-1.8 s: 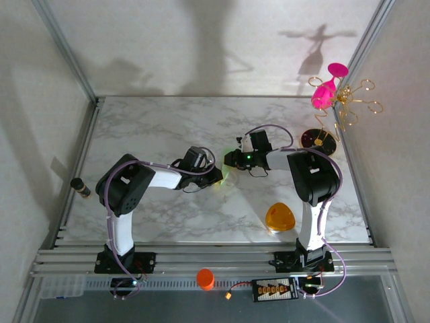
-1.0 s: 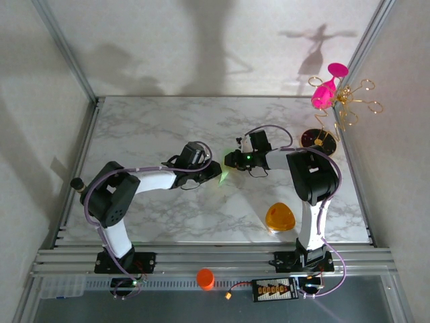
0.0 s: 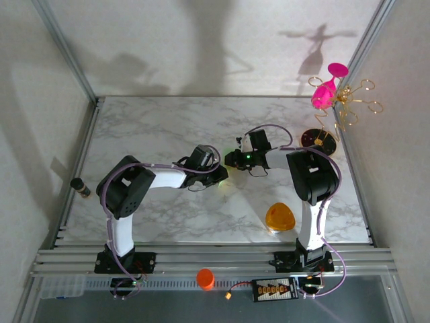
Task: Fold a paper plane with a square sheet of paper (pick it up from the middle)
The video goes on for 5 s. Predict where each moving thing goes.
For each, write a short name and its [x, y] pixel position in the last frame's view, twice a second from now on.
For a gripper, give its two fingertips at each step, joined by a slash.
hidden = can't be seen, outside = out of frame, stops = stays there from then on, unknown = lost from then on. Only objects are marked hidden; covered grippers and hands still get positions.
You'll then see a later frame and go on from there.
robot's left gripper: [226, 177]/[228, 176] [225, 179]/[227, 178] [225, 179]/[226, 178] [223, 177]/[225, 176] [223, 178]/[223, 178] [223, 178]/[223, 178] [223, 178]/[223, 178] [222, 179]/[222, 178] [219, 182]/[220, 182] [223, 175]/[225, 174] [221, 181]/[222, 181]

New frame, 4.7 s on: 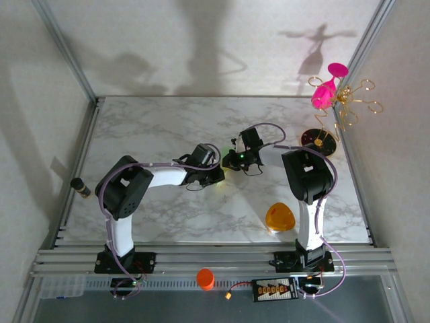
robot's left gripper: [223, 178]/[224, 178] [220, 182]/[221, 182] [212, 189]/[212, 188] [215, 173]/[216, 172] [216, 175]/[216, 175] [215, 175]/[215, 175] [215, 176]/[215, 175] [218, 168]/[220, 167] [221, 166]/[221, 165] [218, 167]/[218, 167] [217, 167]/[217, 166]
robot's right gripper: [223, 166]/[224, 167] [223, 166]/[224, 167] [223, 166]/[224, 167] [219, 167]/[220, 168] [219, 165]/[221, 166] [225, 156]/[227, 156] [221, 156]/[223, 156] [221, 157]/[223, 157] [222, 156]/[223, 157] [224, 151]/[225, 152] [226, 158]/[227, 159]

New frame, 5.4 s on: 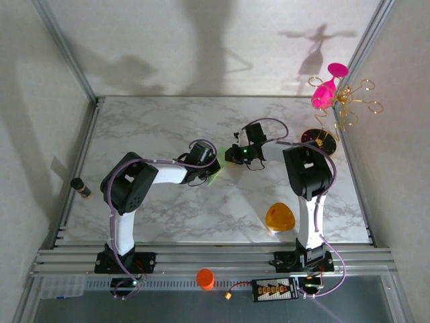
robot's left gripper: [217, 167]/[217, 166] [220, 163]/[221, 163] [219, 171]/[219, 171] [217, 172]/[217, 172] [216, 172]/[217, 172] [217, 172]/[217, 172] [217, 171]/[218, 171] [222, 167]/[222, 167] [218, 173]/[218, 173] [214, 180]/[214, 180] [188, 154]/[196, 151]
robot's right gripper: [225, 159]/[226, 160] [225, 160]/[226, 160] [225, 160]/[227, 160] [225, 158]/[227, 159] [238, 145]/[240, 146] [233, 148]/[234, 148] [224, 155]/[225, 156] [224, 156]/[226, 156] [224, 156]/[226, 157] [224, 156]/[226, 156] [222, 146]/[231, 148]

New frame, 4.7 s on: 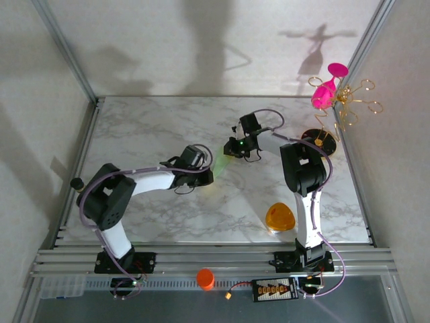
green folded paper: [222, 161] [222, 161] [222, 161] [222, 161] [220, 159] [211, 151] [207, 159] [206, 163] [207, 163] stops
robot's left gripper: [210, 179]/[212, 178] [167, 155]/[182, 147] [149, 164]/[168, 152] [151, 163]/[169, 152] [151, 162]/[168, 150] [141, 160]/[156, 146] [162, 171]/[172, 158] [177, 174]/[185, 165] [194, 168]/[199, 162] [199, 165]/[205, 159] [201, 162]/[205, 159]
robot's right gripper: [225, 154]/[227, 154] [219, 147]/[232, 150] [212, 154]/[225, 157] [219, 160]/[227, 162] [225, 160]/[225, 160] [210, 147]/[210, 147] [205, 159]/[205, 159] [210, 162]/[213, 163] stops

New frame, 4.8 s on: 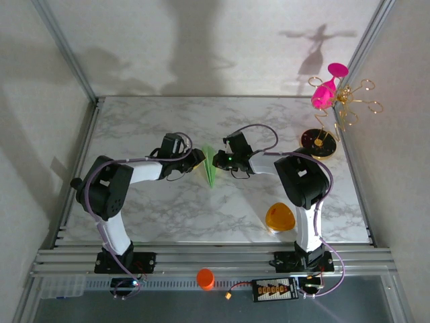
robot's left gripper: [200, 162]/[205, 158] [201, 162]/[203, 160] [201, 160]/[201, 160] [197, 165]/[197, 165] [199, 162]/[199, 162] [199, 166]/[199, 166] [199, 166]/[199, 166] [199, 166]/[199, 166] [199, 166]/[199, 166] [195, 162]/[195, 162] [193, 167]/[194, 166]

